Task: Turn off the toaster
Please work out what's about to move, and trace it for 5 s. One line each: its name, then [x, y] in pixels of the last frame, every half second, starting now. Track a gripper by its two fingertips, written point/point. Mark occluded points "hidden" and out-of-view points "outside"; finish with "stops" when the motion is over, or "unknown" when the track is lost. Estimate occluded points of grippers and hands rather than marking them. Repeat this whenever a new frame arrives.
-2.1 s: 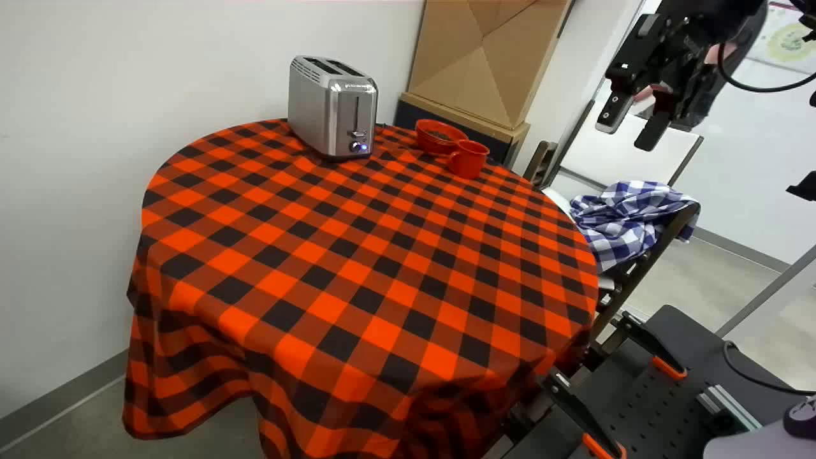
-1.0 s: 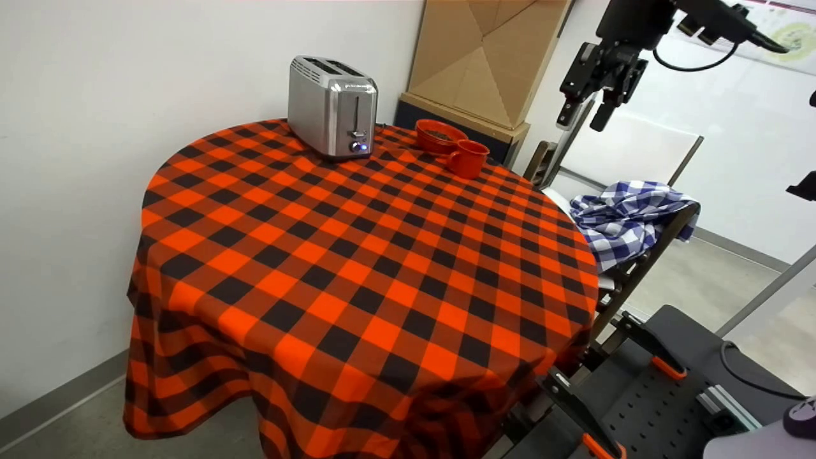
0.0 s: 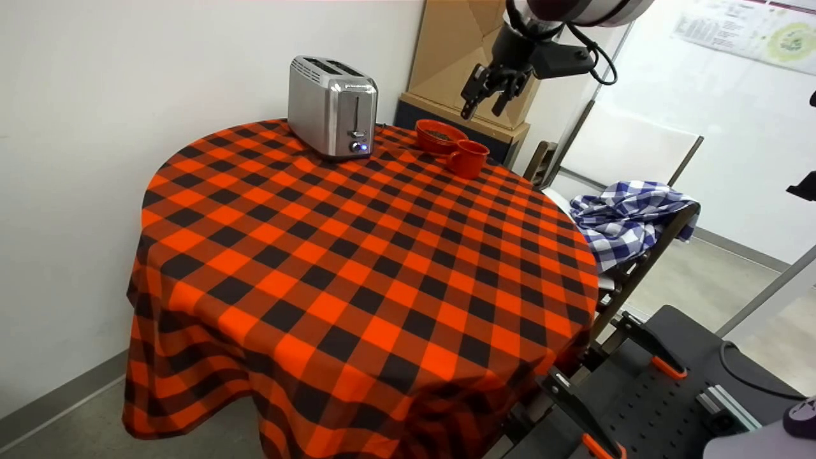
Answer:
gripper: [493, 113]/[464, 119] [494, 112]/[465, 118] [472, 132]/[445, 135] [447, 149]/[425, 154] [435, 141]/[416, 153] [423, 139]/[404, 151] [414, 140]/[394, 153] [406, 141]/[385, 152] [402, 140]/[379, 151] [397, 140]/[373, 150] [396, 141]/[372, 150]

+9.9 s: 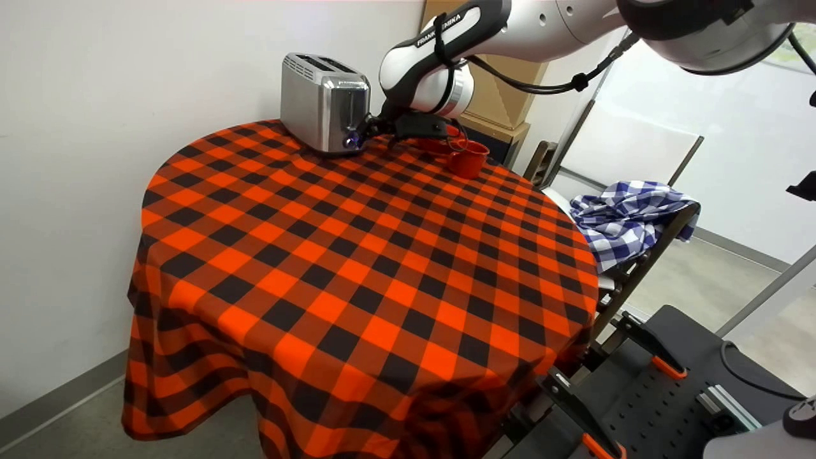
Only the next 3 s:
gripper: [388, 148]/[361, 148] [387, 149]/[359, 148] [386, 145]/[358, 143] [384, 129]/[355, 125] [379, 118]/[348, 114] [398, 106]/[368, 108] [450, 88]/[422, 96]

